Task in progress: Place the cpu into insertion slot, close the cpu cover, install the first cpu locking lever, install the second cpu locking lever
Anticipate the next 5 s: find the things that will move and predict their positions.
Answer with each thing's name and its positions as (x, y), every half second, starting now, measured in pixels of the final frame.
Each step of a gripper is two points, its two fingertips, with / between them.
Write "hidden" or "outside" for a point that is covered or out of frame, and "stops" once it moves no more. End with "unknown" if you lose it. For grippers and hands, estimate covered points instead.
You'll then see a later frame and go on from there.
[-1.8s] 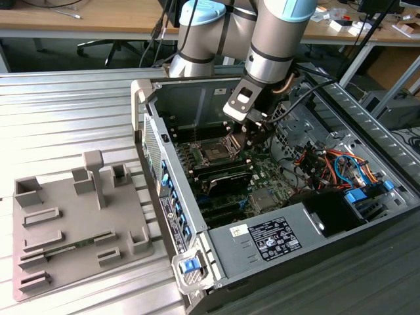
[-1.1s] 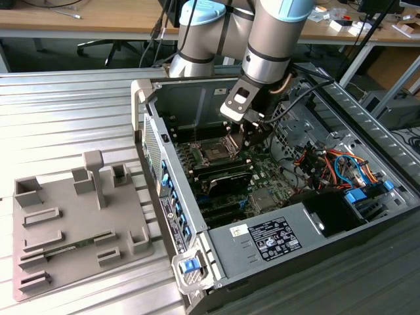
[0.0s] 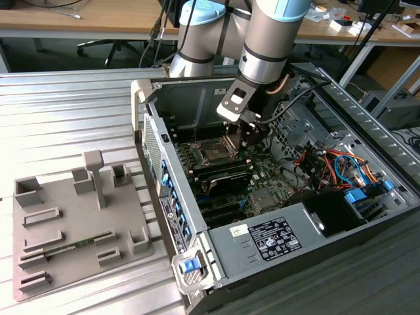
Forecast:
metal CPU socket cover: (230, 144) (229, 144) (228, 144) (227, 144) (226, 144) (225, 145) (224, 145) (223, 145) stops
gripper: (243, 146)/(234, 132) (241, 146)/(232, 132) (239, 147)/(230, 133) (238, 147)/(228, 133) (236, 147)/(227, 134) (234, 148)/(225, 134) (232, 148)/(223, 134) (231, 149)/(222, 135) (230, 149)/(221, 135) stops

